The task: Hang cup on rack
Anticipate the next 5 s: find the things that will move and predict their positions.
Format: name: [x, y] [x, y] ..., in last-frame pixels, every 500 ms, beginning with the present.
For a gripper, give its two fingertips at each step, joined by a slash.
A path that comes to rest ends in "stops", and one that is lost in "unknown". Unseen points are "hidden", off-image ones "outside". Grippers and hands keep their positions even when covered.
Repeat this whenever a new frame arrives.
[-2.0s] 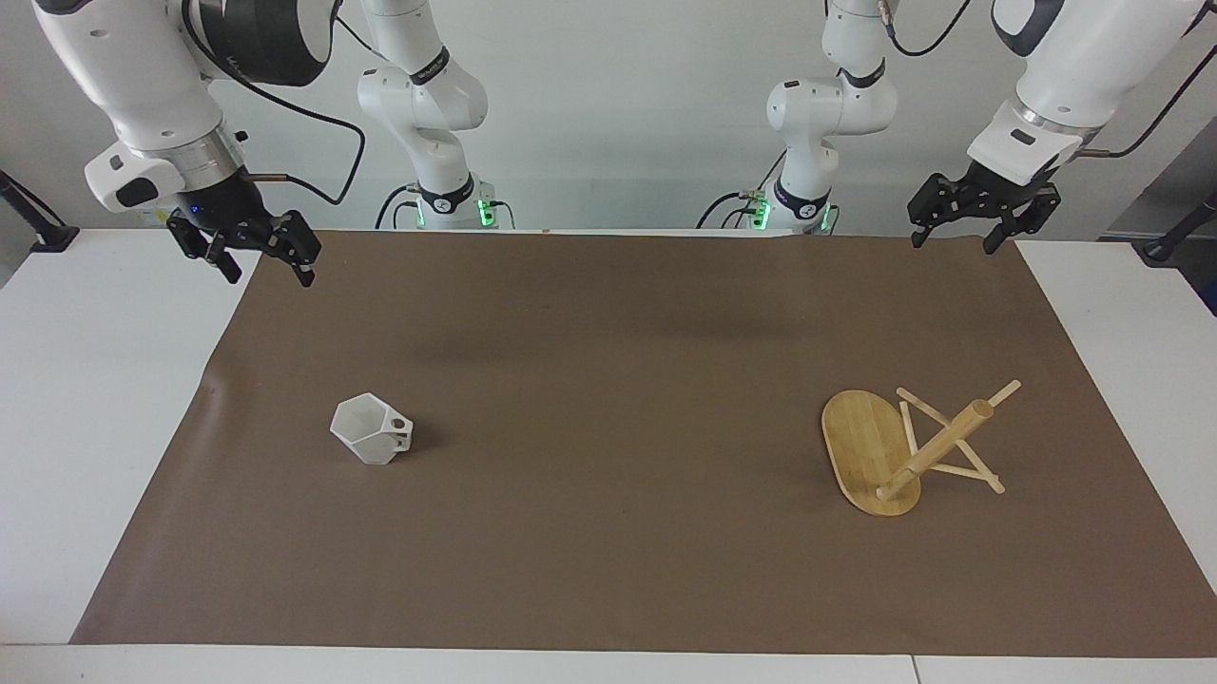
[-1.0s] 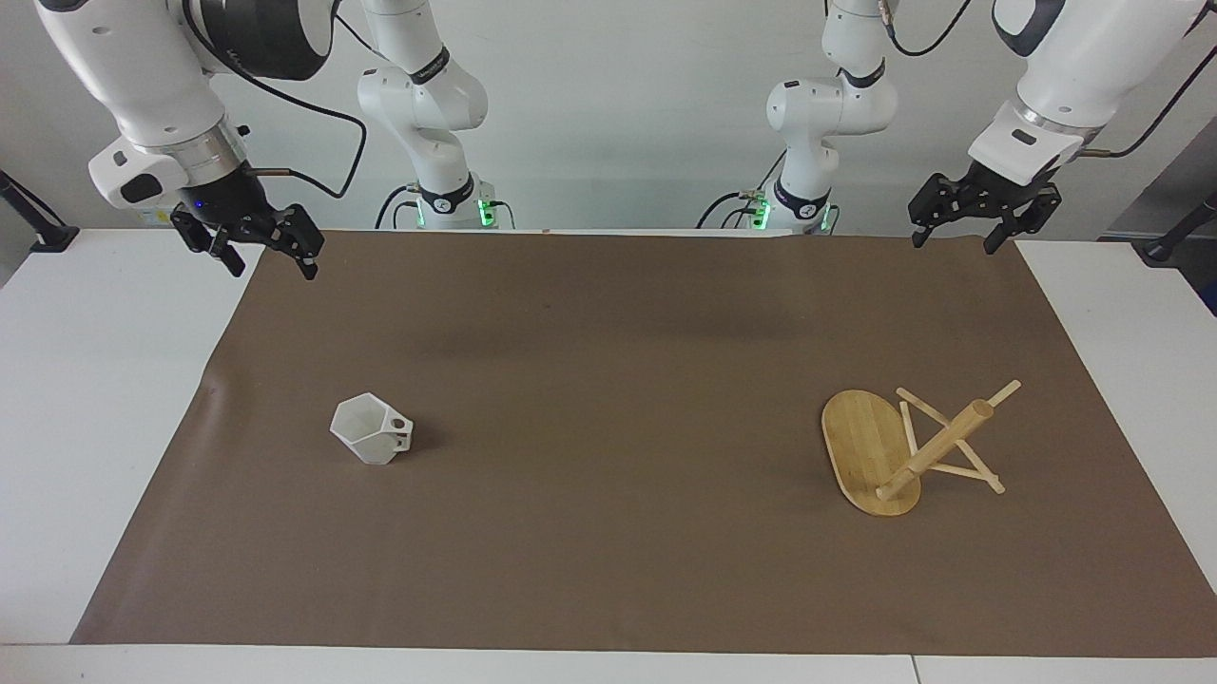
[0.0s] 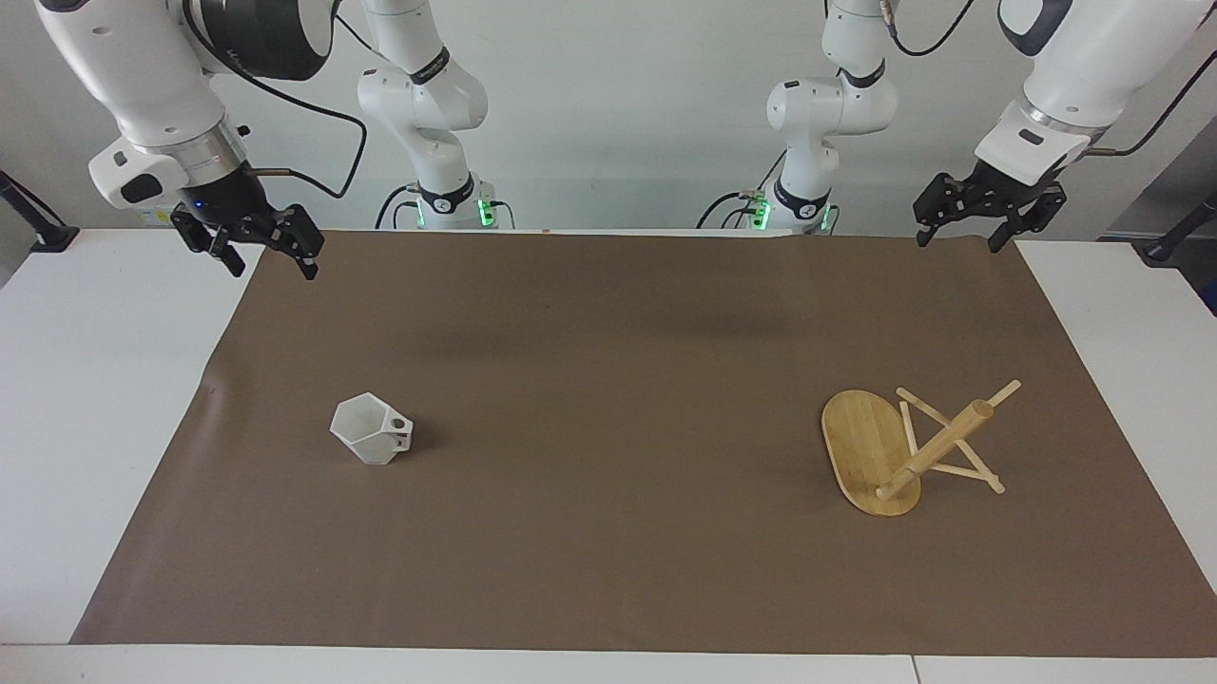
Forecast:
robot's right gripper: [242, 271]/[309, 274] [242, 271]/[310, 274] [242, 271]/[310, 274] [242, 271]/[309, 274] [243, 298]/[311, 302] [267, 339]/[331, 343] [283, 385]/[343, 388] [294, 407]/[353, 409] [305, 422]/[362, 424] [312, 425]/[360, 426] [337, 429]/[341, 429]

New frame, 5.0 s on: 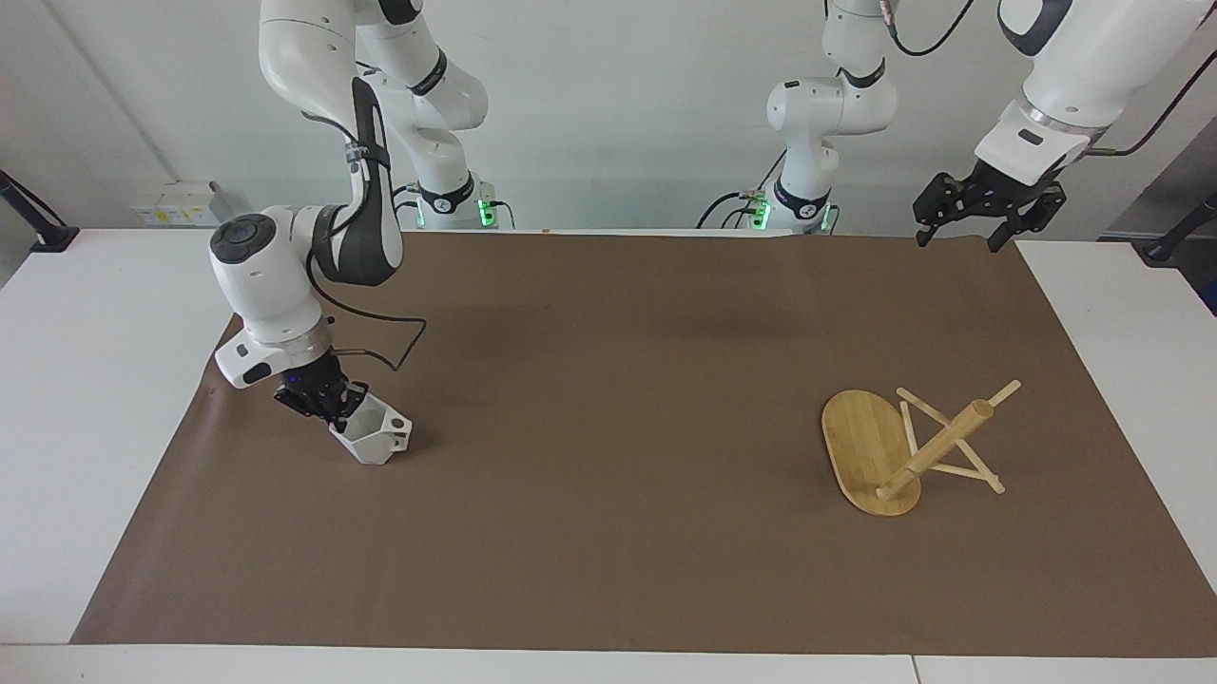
white hexagonal cup: [371, 429] [374, 416] [380, 391] [384, 383] [504, 312] [579, 291] [621, 272] [646, 259] [665, 250] [688, 239] [690, 237]
robot's left gripper: [925, 241]/[992, 246] [925, 241]/[992, 246] [925, 241]/[992, 246] [923, 239]/[991, 244] [918, 234]/[985, 239] [906, 243]/[969, 241] [867, 257]/[910, 241] [837, 269]/[854, 241] [810, 277]/[804, 235] [793, 291]/[773, 237] [769, 289]/[751, 232]
robot's right gripper: [338, 429]/[340, 429] [339, 419]/[342, 419] [347, 387]/[350, 387] [394, 345]/[396, 345] [477, 313]/[479, 313] [546, 295]/[548, 295] [590, 277]/[592, 276] [614, 267]/[616, 267] [636, 256]/[638, 256] [653, 250]/[655, 250] [654, 250]/[656, 249]

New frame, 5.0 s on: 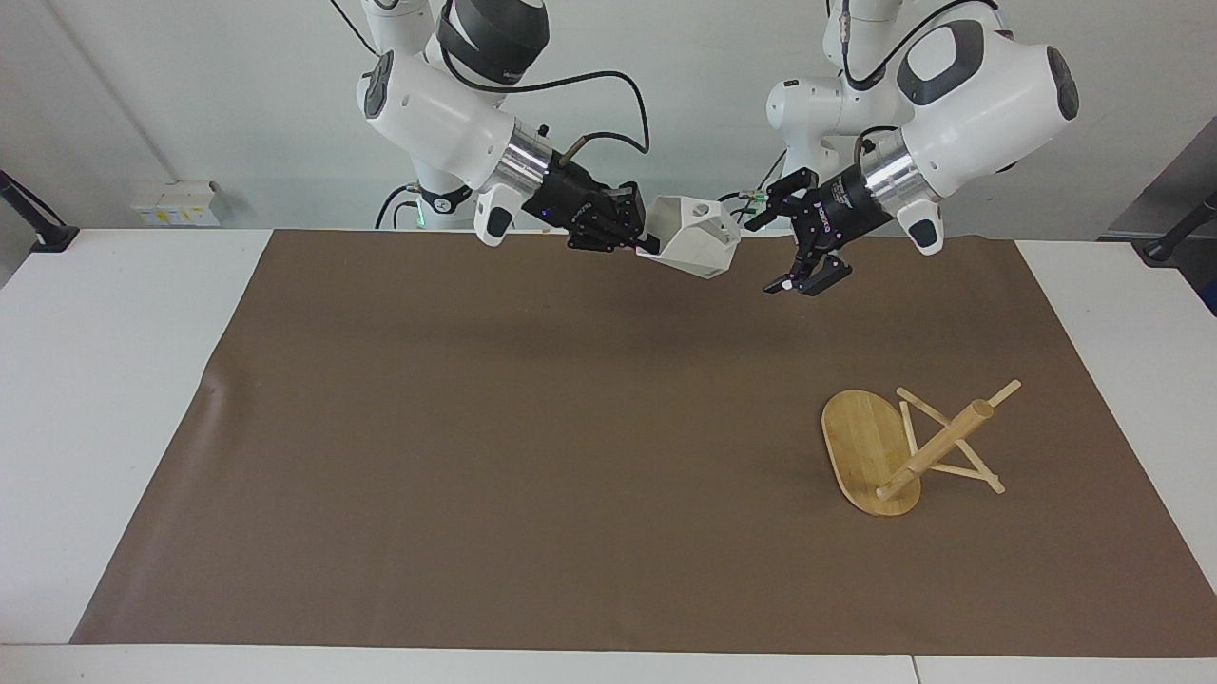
white hexagonal cup: [690, 237] [688, 237] [688, 238] [684, 241] [683, 241] [688, 238] [717, 257] [750, 292] [804, 348] [819, 376] [835, 395]
robot's left gripper: [769, 289]/[751, 231] [742, 280]/[726, 222] [724, 277]/[708, 219] [707, 281]/[692, 225] [703, 278]/[691, 236] [709, 274]/[696, 233] [731, 284]/[714, 242] [772, 318]/[746, 278] [834, 355]/[797, 323] [855, 389]/[813, 363] [873, 407]/[829, 383]
robot's right gripper: [654, 250]/[656, 249] [653, 251]/[655, 250] [653, 252]/[655, 251] [649, 256]/[651, 255] [651, 253]/[653, 252] [657, 250]/[659, 249] [659, 256]/[670, 249] [634, 261]/[679, 231] [622, 269]/[670, 240] [576, 297]/[631, 270] [484, 330]/[546, 310]

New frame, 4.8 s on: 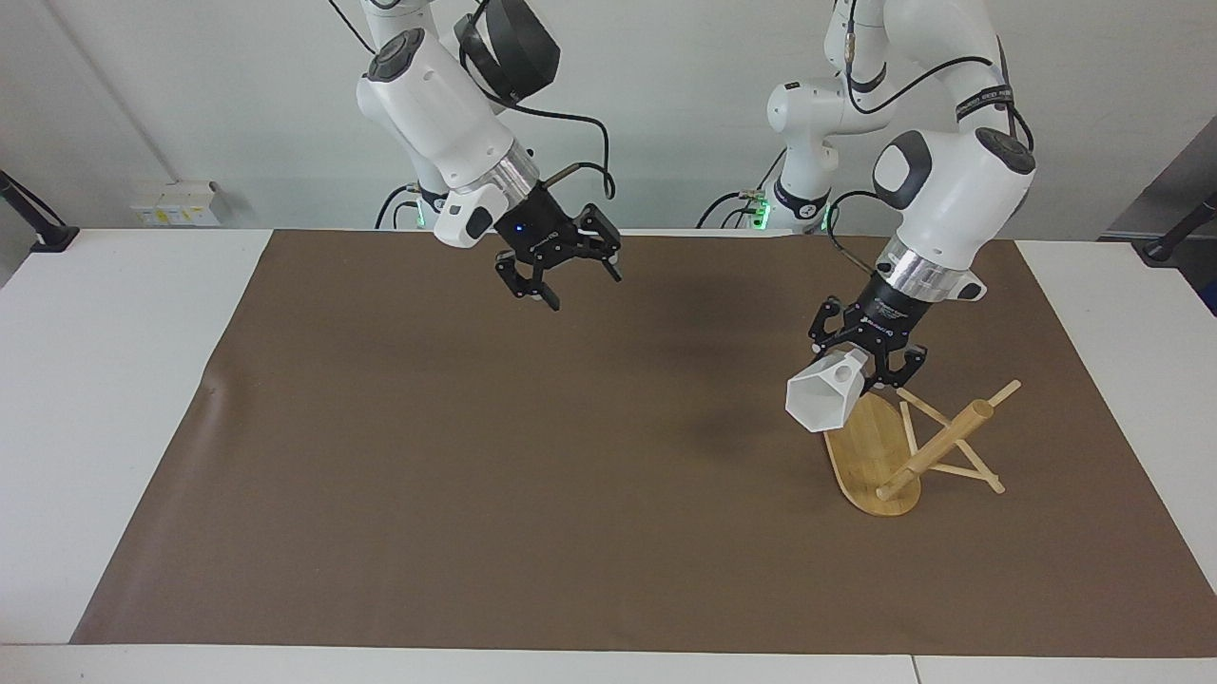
white hexagonal cup: [827, 389] [850, 405] [853, 405] [874, 407] [889, 409] [900, 413] [910, 416] stops
robot's left gripper: [863, 402]/[820, 377] [881, 409]/[837, 385] [883, 409]/[839, 385] [904, 409]/[859, 386] [918, 409]/[871, 388] [920, 407]/[873, 391] [925, 409]/[878, 395] stops
robot's right gripper: [517, 322]/[577, 299] [418, 342]/[483, 327] [345, 340]/[412, 334] [310, 327]/[377, 325] [264, 299]/[330, 304] [243, 266]/[310, 273] stops

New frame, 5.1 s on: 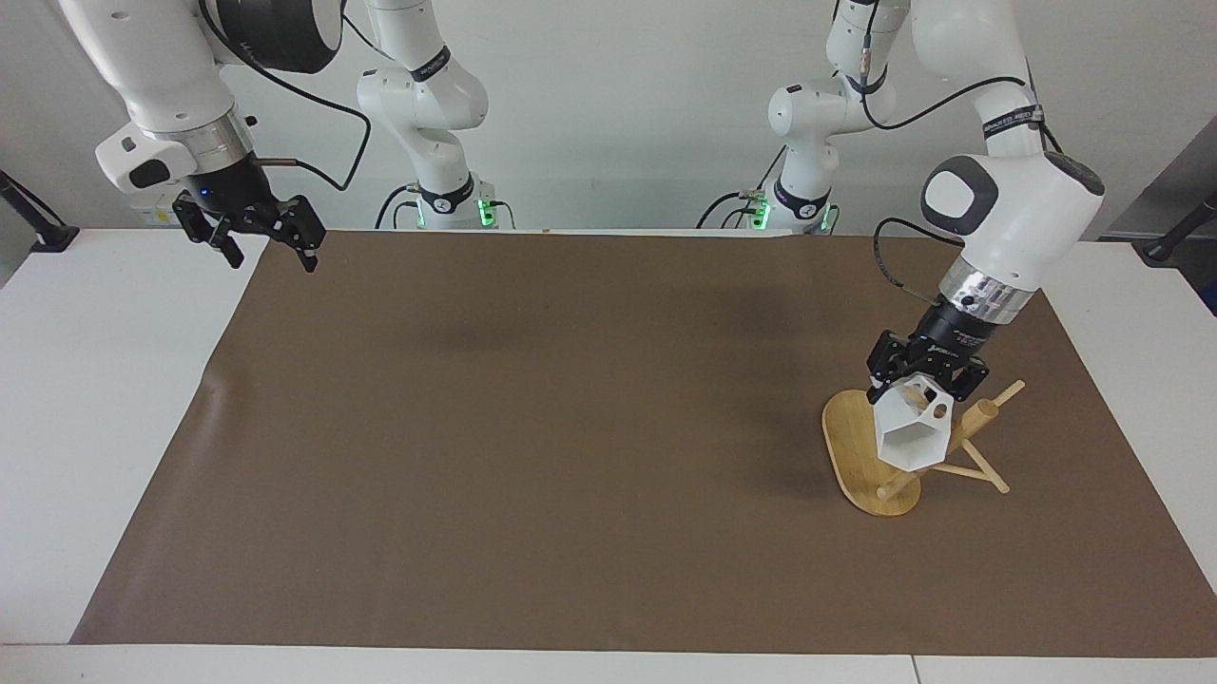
robot's left gripper: [920, 415]/[877, 403] [918, 415]/[875, 403] [927, 412]/[871, 396] [926, 401]/[870, 382] [943, 358]/[884, 327] [958, 343]/[906, 301] [932, 326]/[913, 280] [918, 302]/[928, 264] [925, 289]/[963, 264] [934, 253]/[994, 249] [930, 222]/[996, 229]

